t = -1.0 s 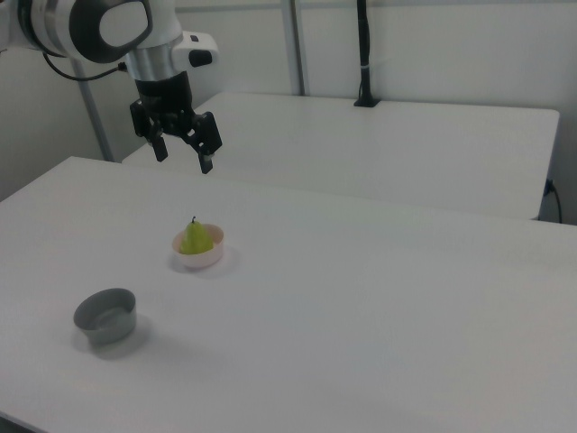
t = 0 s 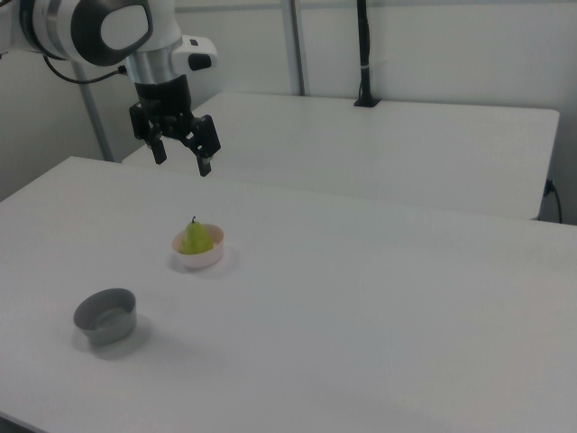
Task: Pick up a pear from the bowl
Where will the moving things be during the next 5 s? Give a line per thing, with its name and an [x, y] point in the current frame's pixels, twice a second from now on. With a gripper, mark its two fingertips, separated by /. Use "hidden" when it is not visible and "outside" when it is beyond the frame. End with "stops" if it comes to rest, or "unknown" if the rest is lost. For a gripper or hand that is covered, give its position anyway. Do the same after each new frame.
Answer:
green pear: [197, 241] [197, 241] [197, 241] [197, 241] [197, 241] [197, 241] [197, 241] [197, 241] [192, 229] [184, 210] [176, 191]
gripper: [205, 173]/[164, 162] [207, 175]/[162, 168] [206, 190]/[161, 192] [207, 196]/[167, 196] [213, 215]/[176, 215] [210, 224]/[174, 224] [208, 232]/[177, 233] [204, 234]/[185, 234] [203, 221]/[184, 222] [197, 197]/[177, 198] [188, 179]/[167, 177]

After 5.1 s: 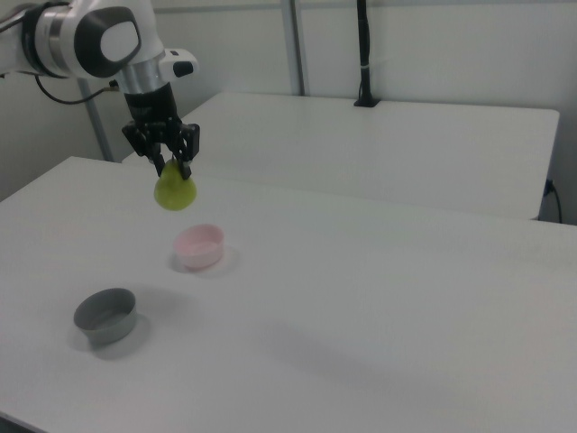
green pear: [175, 187] [201, 193] [226, 200] [268, 218] [303, 239] [319, 256] [321, 262] [324, 268] stops
gripper: [187, 176]/[165, 174] [200, 172]/[178, 170] [241, 187]/[216, 185] [285, 207]/[262, 205] [317, 227]/[295, 226] [334, 253]/[313, 251] [336, 263]/[315, 261] [341, 261]/[310, 258] [338, 230]/[296, 228] [274, 194]/[229, 185] [210, 172]/[168, 162]

